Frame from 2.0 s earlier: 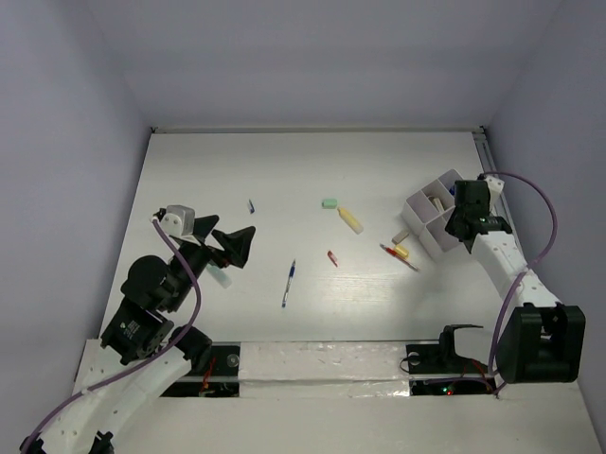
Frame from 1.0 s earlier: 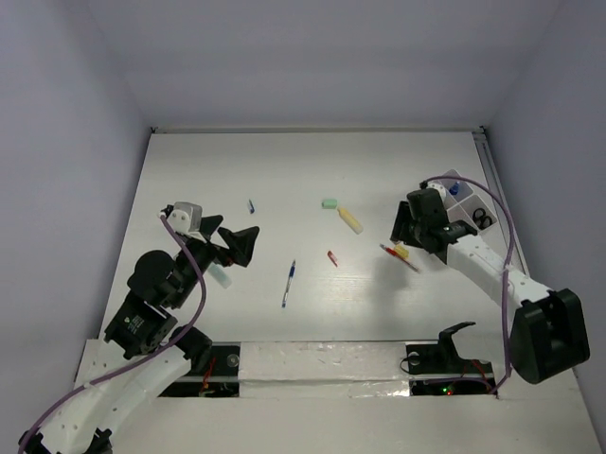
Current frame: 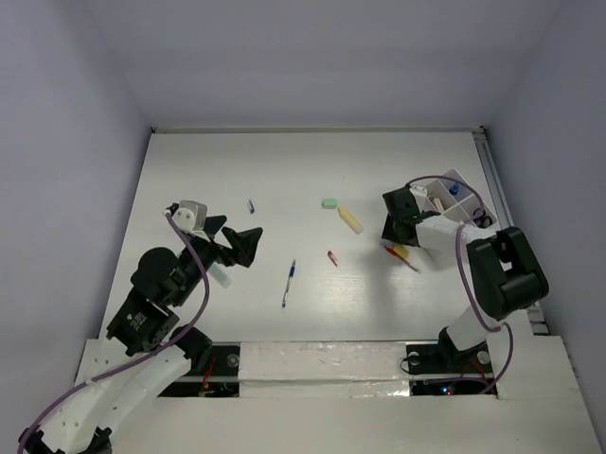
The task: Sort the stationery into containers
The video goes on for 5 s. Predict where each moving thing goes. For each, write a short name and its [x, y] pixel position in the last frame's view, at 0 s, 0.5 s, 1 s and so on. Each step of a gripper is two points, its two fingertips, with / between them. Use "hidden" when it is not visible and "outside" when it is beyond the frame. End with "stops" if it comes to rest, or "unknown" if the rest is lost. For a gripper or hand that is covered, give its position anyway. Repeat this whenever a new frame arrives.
green highlighter: [218, 273] [218, 273] [218, 273] [218, 273] [218, 273] [218, 273] [218, 273] [218, 273] hidden hidden [263, 207]
robot's left gripper: [227, 216]/[262, 227] [228, 216]/[262, 228] [224, 218]/[257, 232] [224, 219]/[258, 235] [224, 219]/[257, 234] [228, 219]/[261, 232] [224, 214]/[260, 222] [193, 208]/[232, 207] [159, 190]/[202, 185] [157, 198]/[200, 195] [177, 208]/[217, 207]
robot's right gripper: [391, 234]/[404, 237] [384, 222]/[389, 223] [454, 206]/[459, 208] [460, 224]/[465, 225] [459, 224]/[472, 227] [435, 204]/[450, 207] [338, 211]/[351, 208] [273, 252]/[283, 245] [204, 267]/[216, 253] [214, 275]/[221, 266] [237, 256]/[239, 254]

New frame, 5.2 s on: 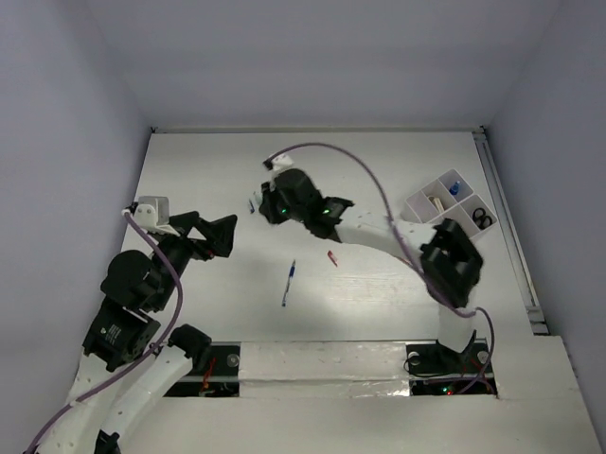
green highlighter: [263, 207] [276, 205] [278, 201] [270, 211] [265, 211] [262, 209] [258, 207] [259, 200] [252, 200] stops
robot's left gripper: [199, 211]/[236, 214] [254, 222]/[274, 229] [269, 221]/[280, 227] [275, 221]/[281, 227] [277, 222]/[281, 226] [278, 224]/[279, 225] [269, 219]/[271, 221] [264, 211]/[267, 213] [254, 209]/[258, 210] stops
robot's right gripper: [258, 212]/[261, 211] [269, 204]/[271, 203] [272, 197]/[272, 196] [260, 214]/[260, 213] [261, 209]/[260, 208] [259, 210]/[259, 209] [290, 197]/[292, 194] [316, 184]/[331, 183] [311, 203]/[332, 205] [310, 200]/[332, 203] [311, 199]/[331, 199]

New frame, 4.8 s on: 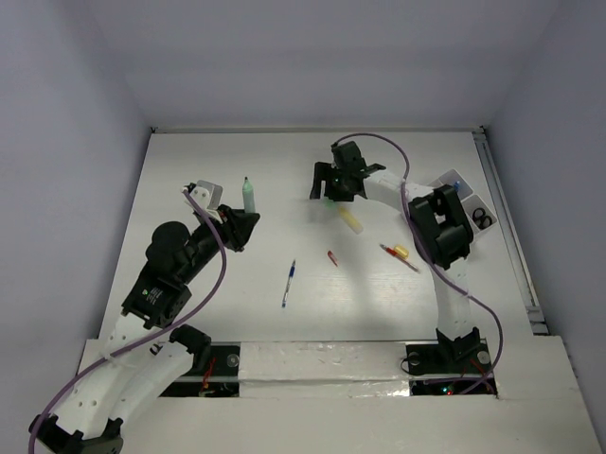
green highlighter cap: [329, 203] [329, 203] hidden [273, 135] [260, 148] [247, 165] [249, 166] [251, 166] [254, 164] [254, 170] [251, 180]
robot's right gripper: [310, 198]/[331, 200] [315, 204]/[331, 201] [323, 200]/[328, 199] [291, 151]/[297, 150] [254, 146]/[259, 145] [243, 169]/[248, 167] [244, 164]/[249, 162] [246, 166]/[251, 164] [249, 164]/[254, 163] [248, 171]/[254, 169] [244, 183]/[249, 181]

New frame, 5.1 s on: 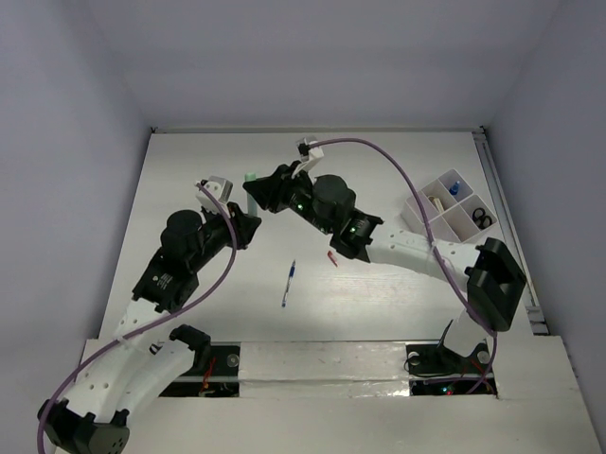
green highlighter: [252, 203] [259, 213] [266, 215] [271, 221] [273, 215] [263, 198] [271, 198] [286, 205] [291, 209] [318, 192] [411, 176]
green highlighter cap: [250, 182] [259, 193] [269, 195] [274, 202] [276, 196] [262, 178] [269, 178] [285, 186] [292, 190] [322, 172] [419, 161]
robot's left gripper: [254, 216]/[258, 217] [261, 225]/[264, 226] [267, 227]/[270, 228] [273, 236]/[276, 237] [272, 231]/[276, 231] [276, 230]/[278, 230] [272, 208]/[275, 209] [293, 224]/[294, 226] [296, 228]/[297, 230] [273, 218]/[292, 232] [244, 217]/[273, 232]
robot's right gripper: [244, 184]/[249, 183] [253, 197]/[257, 195] [262, 201]/[266, 199] [267, 209]/[271, 209] [268, 205]/[272, 205] [269, 209]/[278, 208] [303, 208]/[315, 192] [285, 218]/[288, 199] [283, 210]/[283, 202] [311, 175]/[313, 174] [416, 168]/[420, 169]

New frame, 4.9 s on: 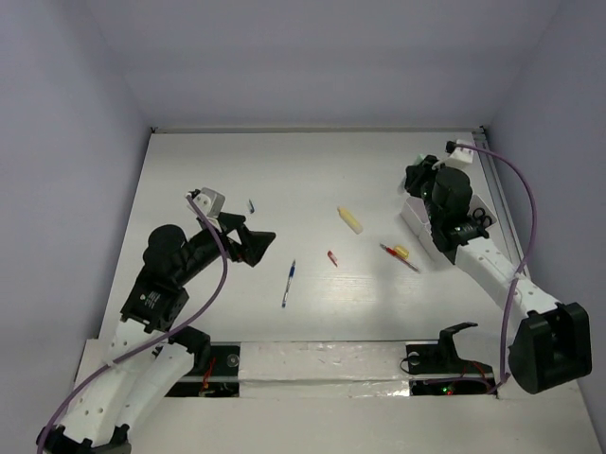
green highlighter: [411, 176] hidden hidden [415, 207] [418, 211] hidden hidden hidden hidden [418, 211] [418, 211]
green highlighter cap: [419, 161] hidden hidden [411, 201] hidden hidden hidden hidden hidden [412, 202] [412, 202]
yellow highlighter: [350, 219] [350, 219] [350, 219] [350, 219] [350, 219] [350, 219] [350, 219] [328, 218] [294, 216] [260, 214] [254, 214]
robot's left gripper: [246, 217]/[275, 233] [245, 220]/[275, 236] [246, 222]/[276, 237] [245, 221]/[276, 237] [241, 220]/[273, 232] [242, 221]/[274, 231] [244, 222]/[276, 232] [253, 225]/[279, 235] [251, 223]/[271, 229] [249, 222]/[264, 225] [255, 222]/[258, 223]
robot's right gripper: [410, 166]/[414, 167] [425, 177]/[429, 178] [424, 185]/[430, 186] [417, 176]/[437, 179] [349, 191]/[372, 185] [339, 222]/[356, 215] [342, 216]/[348, 213] [331, 204]/[336, 202] [263, 201]/[268, 200] [250, 202]/[255, 201] [248, 205]/[254, 203]

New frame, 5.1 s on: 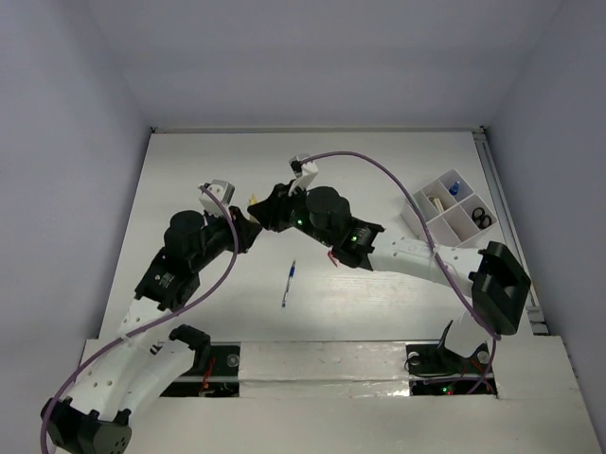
yellow highlighter: [255, 214] [257, 215] [259, 217] stops
yellow highlighter cap: hidden [401, 251] [402, 251] [402, 251] [402, 252] [403, 251] [403, 248] [390, 230] [378, 211] [316, 196] [271, 189]
robot's left gripper: [256, 223]/[259, 224] [259, 224]/[262, 225] [261, 226]/[265, 227] stops
robot's right gripper: [250, 205]/[255, 204] [331, 175]/[339, 175] [390, 233]/[407, 236] [397, 240]/[409, 241] [398, 249]/[413, 248] [398, 250]/[410, 248] [398, 249]/[410, 247] [397, 246]/[404, 245] [385, 213]/[392, 213] [298, 178]/[304, 177] [268, 172]/[274, 171]

